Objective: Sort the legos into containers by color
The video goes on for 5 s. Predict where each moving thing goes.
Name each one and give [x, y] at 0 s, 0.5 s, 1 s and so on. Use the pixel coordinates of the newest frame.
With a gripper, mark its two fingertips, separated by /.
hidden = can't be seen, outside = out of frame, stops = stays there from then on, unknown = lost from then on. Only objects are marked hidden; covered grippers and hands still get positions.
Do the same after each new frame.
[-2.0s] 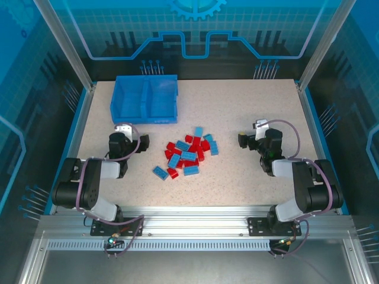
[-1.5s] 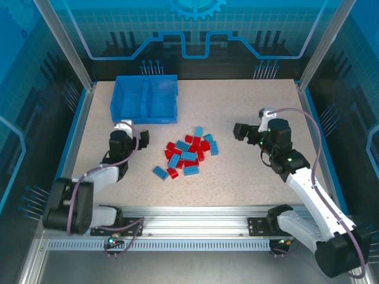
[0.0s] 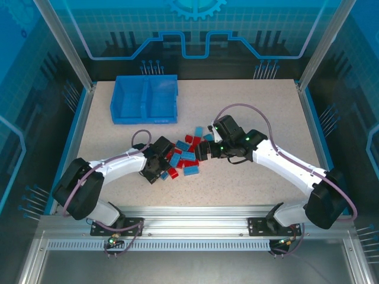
long blue lego brick: [160, 173] [158, 170] hidden [125, 105] [125, 106] stops
robot's left gripper: [155, 178]/[164, 170] [155, 174]/[160, 170] [135, 121]/[140, 117] [124, 101]/[129, 97] [122, 99]/[129, 93] [154, 115]/[166, 116] [147, 141]/[165, 155] [149, 152]/[164, 167] [145, 149]/[161, 165] [131, 145]/[151, 159] [130, 145]/[150, 158]
robot's right gripper: [198, 153]/[218, 150] [192, 154]/[211, 149] [192, 150]/[211, 145] [198, 147]/[217, 143] [205, 147]/[226, 143] [192, 137]/[207, 135] [183, 139]/[192, 133] [189, 139]/[193, 134] [186, 133]/[189, 130] [164, 90]/[168, 88] [162, 107]/[166, 104]

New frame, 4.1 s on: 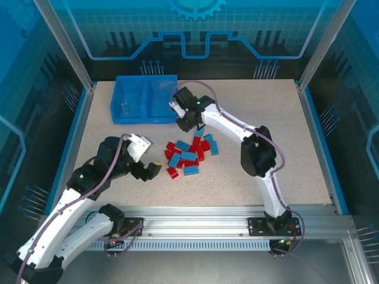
robot's left gripper: [142, 148]/[159, 163] [131, 145]/[151, 158] [130, 145]/[150, 158] [129, 144]/[150, 156] [138, 148]/[156, 142] [157, 161]/[168, 153] [164, 158]/[171, 154] [162, 157]/[166, 154] [156, 161]/[166, 156] [157, 156]/[161, 154] [151, 94]/[155, 92]
robot's right gripper: [184, 126]/[187, 124] [162, 91]/[165, 89] [161, 106]/[166, 103] [163, 104]/[168, 100] [187, 139]/[197, 131] [187, 151]/[200, 144] [185, 151]/[199, 145] [185, 151]/[199, 145] [184, 151]/[197, 144] [182, 152]/[196, 145] [184, 150]/[199, 143]

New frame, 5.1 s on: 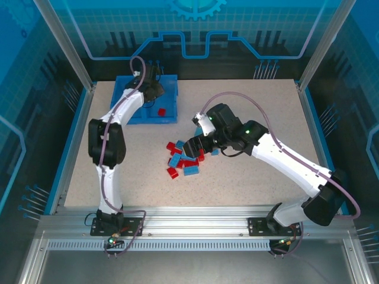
long blue lego brick: [174, 160] [174, 160] [174, 160] hidden hidden hidden hidden [132, 105] stops
robot's left gripper: [154, 93]/[157, 91] [158, 97]/[165, 94] [172, 126]/[180, 126] [167, 160]/[178, 164] [175, 158]/[180, 161] [148, 123]/[155, 122] [121, 97]/[126, 94] [123, 102]/[131, 97] [144, 113]/[156, 115] [146, 139]/[163, 154] [145, 141]/[162, 155]
robot's right gripper: [186, 149]/[200, 142] [191, 148]/[206, 140] [194, 150]/[210, 142] [199, 146]/[216, 140] [199, 146]/[216, 141] [199, 147]/[216, 141] [202, 145]/[219, 139] [205, 146]/[222, 140] [196, 147]/[212, 139] [191, 137]/[203, 137] [191, 140]/[200, 140]

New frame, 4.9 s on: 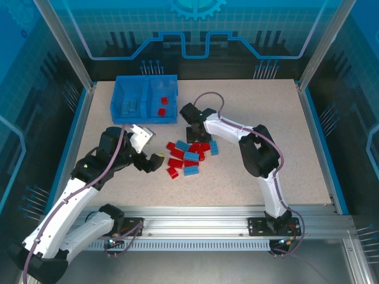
small red lego brick: [197, 141] [197, 141] hidden hidden hidden [166, 111] stops
robot's left gripper: [145, 141]/[162, 155] [145, 140]/[162, 155] [143, 140]/[160, 155] [130, 135]/[151, 148] [125, 134]/[147, 145] [127, 134]/[149, 145] [146, 136]/[166, 142] [182, 131]/[198, 138] [193, 125]/[204, 131] [196, 130]/[201, 132] [187, 104]/[193, 106]
robot's right gripper: [192, 140]/[201, 140] [192, 140]/[201, 140] [190, 133]/[195, 132] [169, 97]/[174, 96] [158, 101]/[164, 98] [155, 102]/[165, 97] [192, 122]/[206, 114] [212, 148]/[232, 140] [218, 149]/[238, 142] [216, 150]/[236, 144] [215, 150]/[235, 146]

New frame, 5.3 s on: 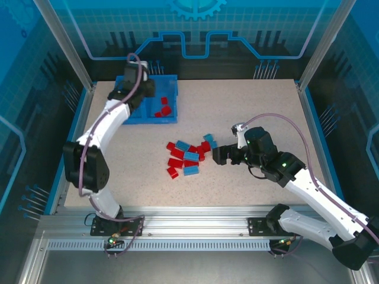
short blue lego brick: hidden [134, 105] [137, 115] hidden [137, 115] stops
small red lego brick: [205, 146] [205, 146] [205, 146] hidden [205, 147] [205, 147] [205, 146] hidden hidden [153, 110] [155, 111]
robot's left gripper: [144, 85]/[151, 85] [126, 99]/[136, 96] [127, 94]/[137, 89] [150, 124]/[165, 139] [157, 143]/[168, 165] [157, 144]/[168, 166] [157, 144]/[168, 166] [155, 143]/[167, 164] [126, 128]/[149, 139] [113, 128]/[138, 133] [113, 128]/[138, 133]
robot's right gripper: [215, 150]/[234, 145] [219, 150]/[239, 146] [215, 150]/[235, 146] [201, 143]/[213, 141] [201, 146]/[209, 144] [203, 146]/[211, 144] [202, 143]/[208, 142] [201, 125]/[207, 124] [169, 87]/[175, 85] [153, 99]/[160, 96] [151, 99]/[161, 94]

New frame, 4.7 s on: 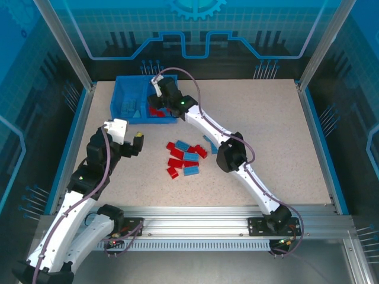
small red lego brick: [160, 114] [165, 114] [169, 113] stops
small red lego brick: [153, 110] [157, 112] [162, 113] stops
long blue lego brick: [191, 157] [191, 157] [191, 157] hidden hidden hidden hidden [136, 92] [131, 93] stops
robot's left gripper: [113, 128]/[138, 133] [116, 128]/[140, 133] [160, 141]/[181, 143] [179, 154]/[199, 158] [184, 155]/[197, 158] [181, 148]/[195, 150] [123, 99]/[135, 93] [130, 91]/[139, 82] [128, 91]/[138, 79] [146, 109]/[162, 111] [152, 150]/[164, 170]
robot's right gripper: [150, 98]/[160, 93] [162, 102]/[174, 94] [212, 143]/[230, 138] [217, 150]/[235, 148] [218, 151]/[236, 149] [218, 151]/[236, 150] [217, 151]/[235, 150] [220, 151]/[238, 149] [219, 151]/[237, 150] [207, 145]/[224, 141] [200, 151]/[209, 146]

